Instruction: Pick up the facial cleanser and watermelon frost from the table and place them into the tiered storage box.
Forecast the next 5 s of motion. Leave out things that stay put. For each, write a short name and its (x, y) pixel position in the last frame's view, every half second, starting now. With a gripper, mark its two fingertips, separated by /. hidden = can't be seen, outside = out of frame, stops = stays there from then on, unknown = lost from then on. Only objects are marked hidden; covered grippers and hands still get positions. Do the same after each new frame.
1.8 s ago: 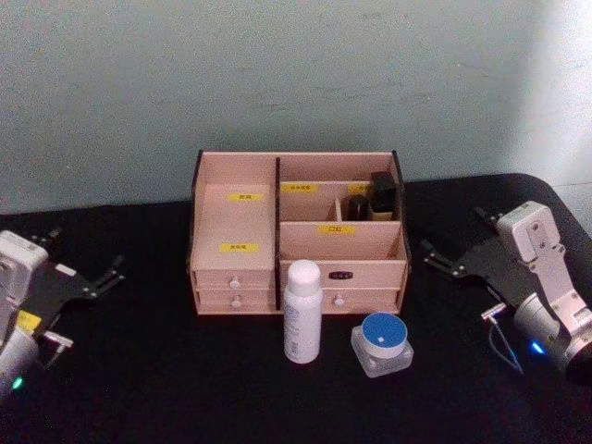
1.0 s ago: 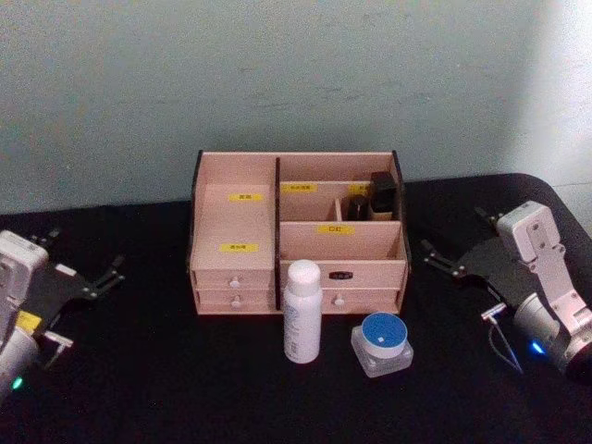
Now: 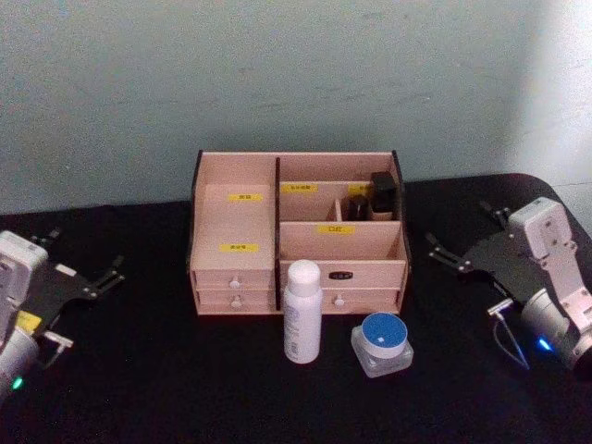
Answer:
robot's right gripper: (433, 237)/(484, 206) (431, 241)/(480, 202) (385, 296)/(422, 244) (343, 323)/(374, 270) (314, 322)/(344, 272) (292, 317)/(321, 269) (281, 317)/(311, 271) (280, 319)/(310, 275) (281, 321)/(311, 278) (281, 321)/(311, 277) (285, 312)/(305, 285)

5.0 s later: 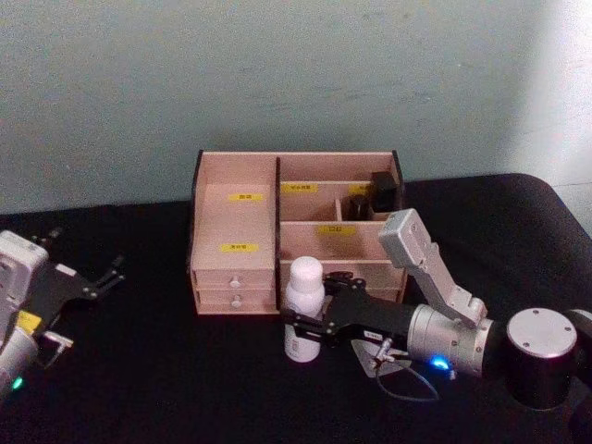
white spray bottle: (304, 310) (304, 310) (305, 271) (307, 223) (316, 169) (321, 165) (319, 178) (317, 193) (319, 195) (317, 196) (314, 196)
robot's right gripper: (285, 312)/(305, 285) (286, 311)/(304, 285) (287, 306)/(304, 279) (288, 217)/(309, 192) (299, 161)/(323, 140) (304, 161)/(328, 143) (301, 175)/(324, 156) (302, 193)/(324, 173) (303, 194)/(325, 175) (299, 198)/(329, 172) (296, 201)/(333, 169)

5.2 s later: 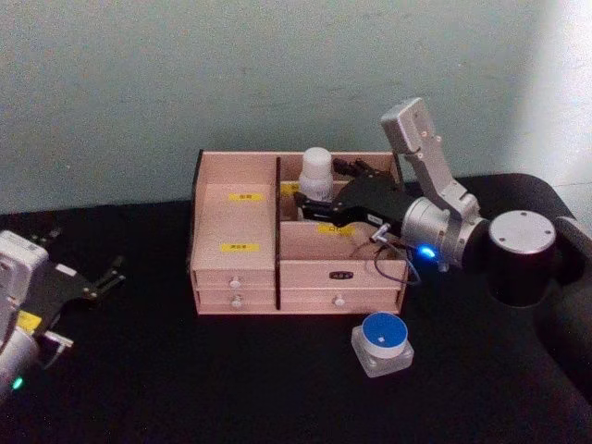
robot's right gripper: (299, 196)/(337, 163) (329, 200)/(367, 163) (375, 273)/(406, 227) (381, 338)/(406, 290) (379, 348)/(404, 301) (376, 350)/(401, 304) (374, 351)/(399, 306) stops

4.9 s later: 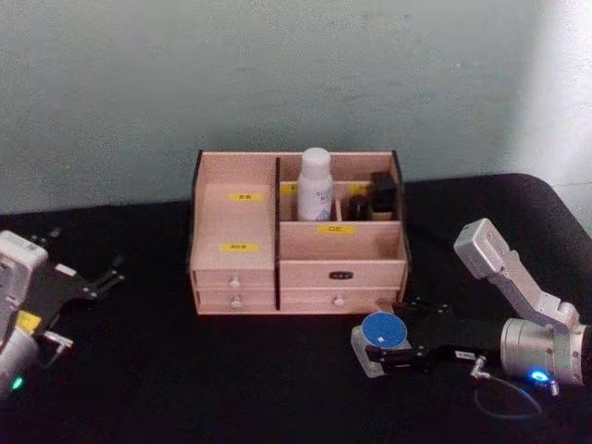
clear jar with blue lid: (382, 345) (383, 342) (383, 342) (373, 335) (334, 300) (287, 256) (267, 236) (254, 223) (241, 209) (239, 206) (236, 211)
robot's right gripper: (371, 351)/(396, 308) (373, 344)/(392, 313) (374, 344)/(392, 313) (367, 340)/(384, 307) (328, 303)/(344, 268) (276, 256)/(294, 222) (243, 222)/(264, 191) (225, 205)/(248, 178) (224, 205)/(248, 180) (225, 205)/(249, 180) (220, 210)/(254, 175)

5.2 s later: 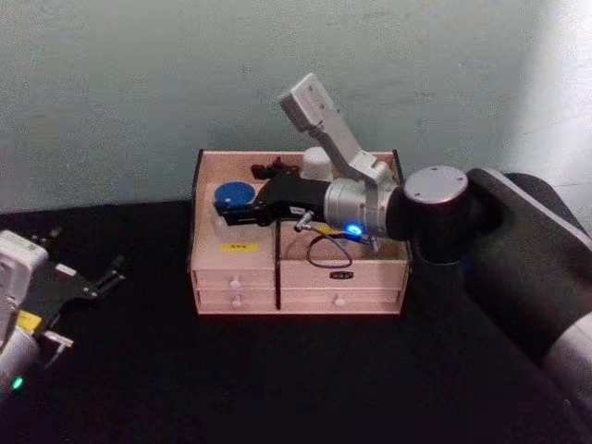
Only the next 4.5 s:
robot's right gripper: (221, 205)/(255, 169) (255, 229)/(286, 185) (369, 241)/(405, 197) (446, 214)/(499, 189) (436, 249)/(486, 224) stops

